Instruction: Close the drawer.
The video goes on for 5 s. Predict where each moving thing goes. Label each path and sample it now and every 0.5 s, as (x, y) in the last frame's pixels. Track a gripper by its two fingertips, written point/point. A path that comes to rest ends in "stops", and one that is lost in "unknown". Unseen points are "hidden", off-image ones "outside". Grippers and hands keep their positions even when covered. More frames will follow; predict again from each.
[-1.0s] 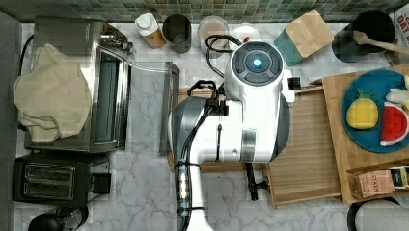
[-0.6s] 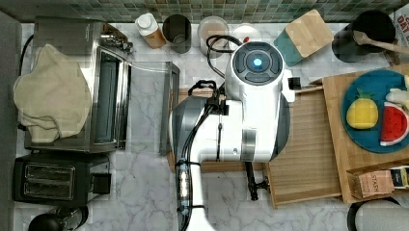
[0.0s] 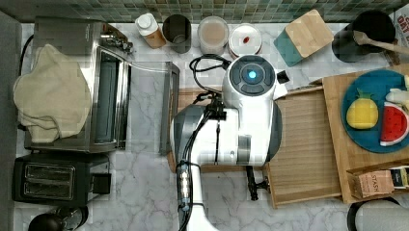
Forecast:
wooden drawer with black handle: (300, 146) (300, 146) (300, 146) (300, 146) (300, 146) (310, 144) (327, 141) (344, 138) (355, 137) stops
gripper: (240, 114)/(235, 112) (236, 126)/(231, 125) (230, 131)/(225, 130) (229, 134)/(224, 134) (235, 142)/(230, 142) (245, 143)/(240, 144) (252, 142)/(247, 143) (289, 137)/(284, 137) (313, 139)/(307, 139) stops

